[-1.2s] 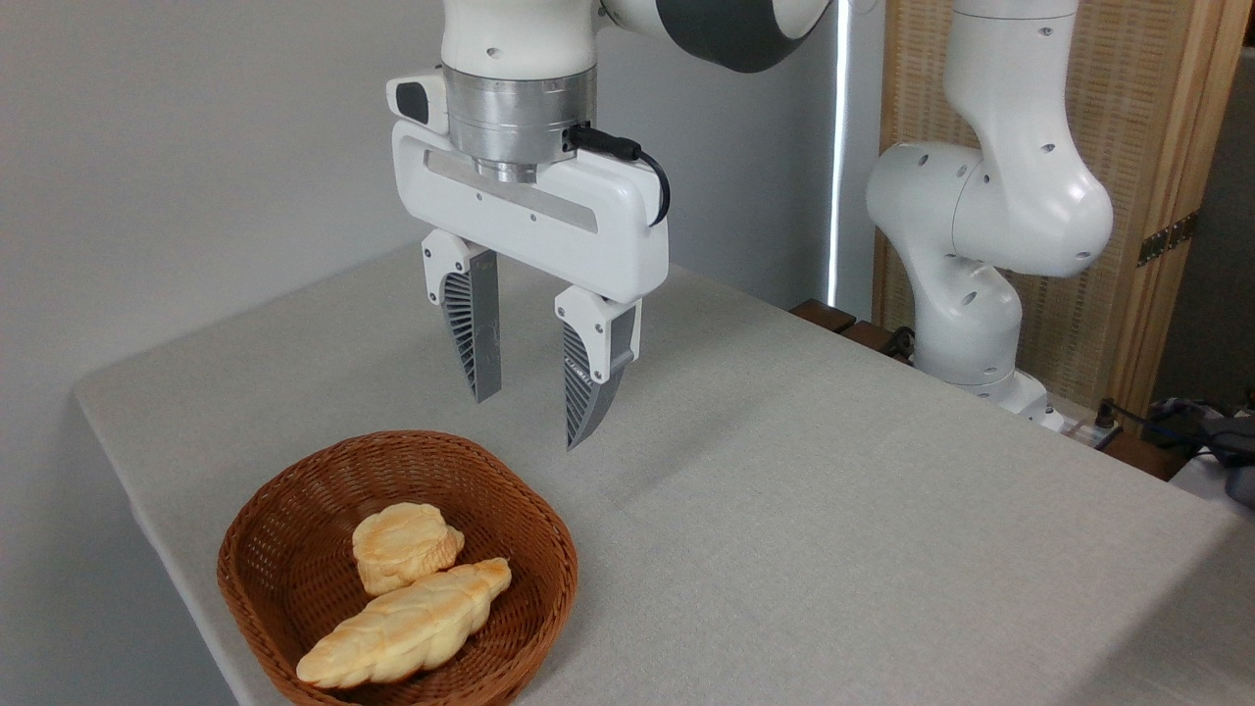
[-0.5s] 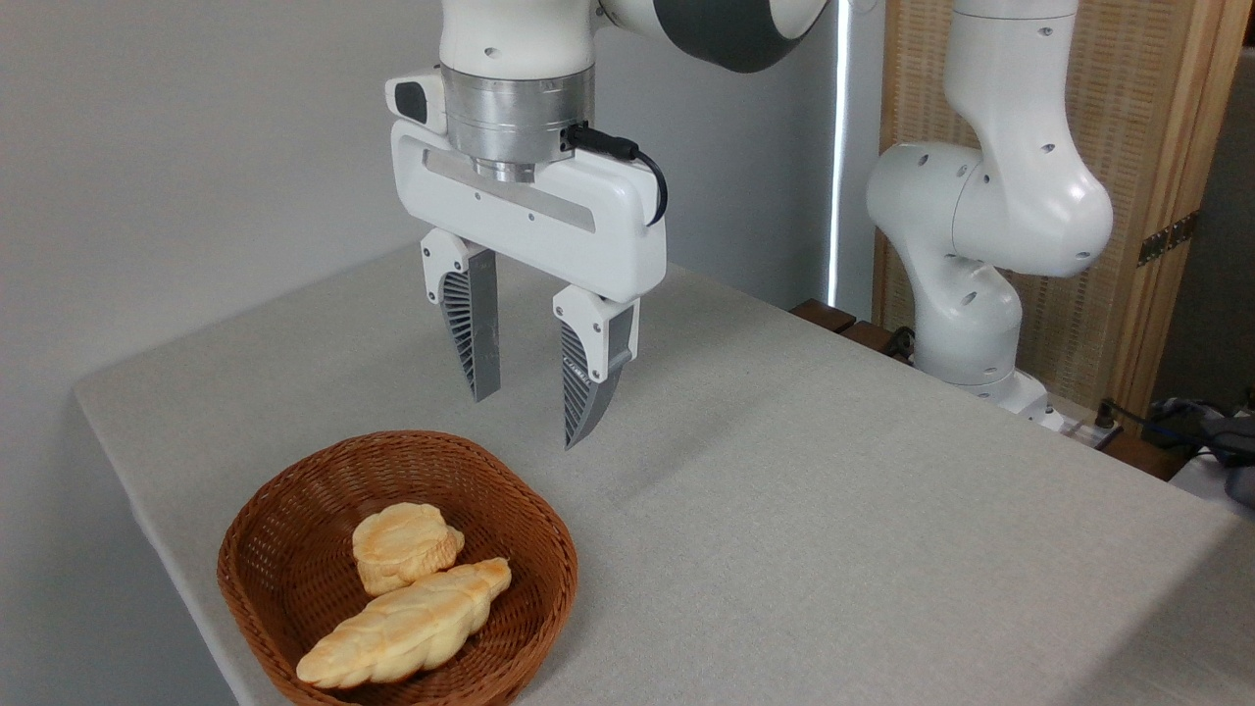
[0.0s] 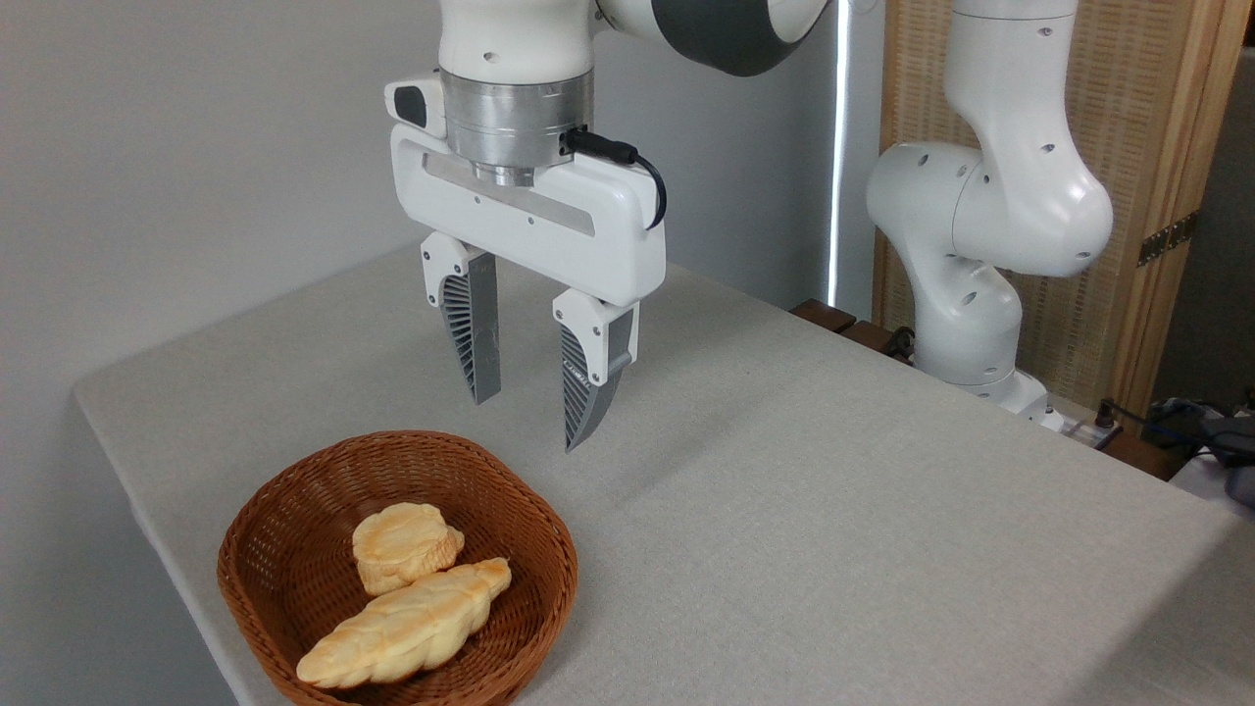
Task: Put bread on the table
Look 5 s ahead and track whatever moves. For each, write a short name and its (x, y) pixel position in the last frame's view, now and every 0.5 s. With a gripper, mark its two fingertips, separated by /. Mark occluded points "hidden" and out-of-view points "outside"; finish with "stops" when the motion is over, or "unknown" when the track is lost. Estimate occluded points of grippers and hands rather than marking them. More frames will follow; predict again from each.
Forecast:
small round bread roll: (406, 547) (406, 547) (406, 547) (406, 547) (406, 547) (404, 544) (399, 542) (393, 540) (453, 475) (509, 428) (535, 429)
robot gripper: (478, 404)/(569, 453) (478, 407)/(567, 454) (442, 429)/(521, 478) (380, 463)/(445, 518) (363, 510)/(422, 567) (369, 513)/(422, 573) (371, 517)/(413, 567) (372, 521)/(402, 557) (430, 454)/(459, 487) (484, 406)/(516, 438) (513, 413)/(545, 444)

